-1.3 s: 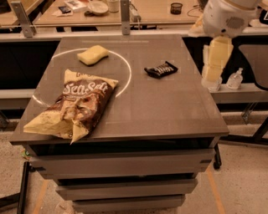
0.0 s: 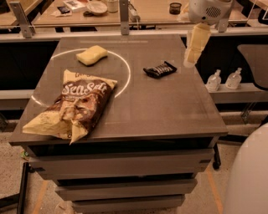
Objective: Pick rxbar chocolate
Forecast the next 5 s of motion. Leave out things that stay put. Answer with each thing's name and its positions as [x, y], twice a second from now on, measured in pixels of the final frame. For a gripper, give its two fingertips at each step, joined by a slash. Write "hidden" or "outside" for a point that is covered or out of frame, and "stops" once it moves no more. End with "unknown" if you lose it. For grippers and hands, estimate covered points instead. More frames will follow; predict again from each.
robot gripper: [178, 19]/[188, 66] [179, 28]/[191, 71] [174, 37]/[189, 76] [166, 43]/[184, 79] [161, 47]/[179, 80] [158, 52]/[176, 83] [156, 59]/[175, 84] stops

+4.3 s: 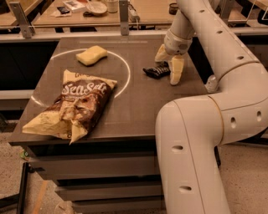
robot gripper: [156, 60]/[174, 84] [156, 60]/[173, 84] [156, 61]/[173, 84] [157, 61]/[173, 83] [157, 62]/[173, 83] [157, 62]/[173, 83] [157, 62]/[173, 82] [158, 63]/[172, 82] [159, 64]/[172, 81] stops

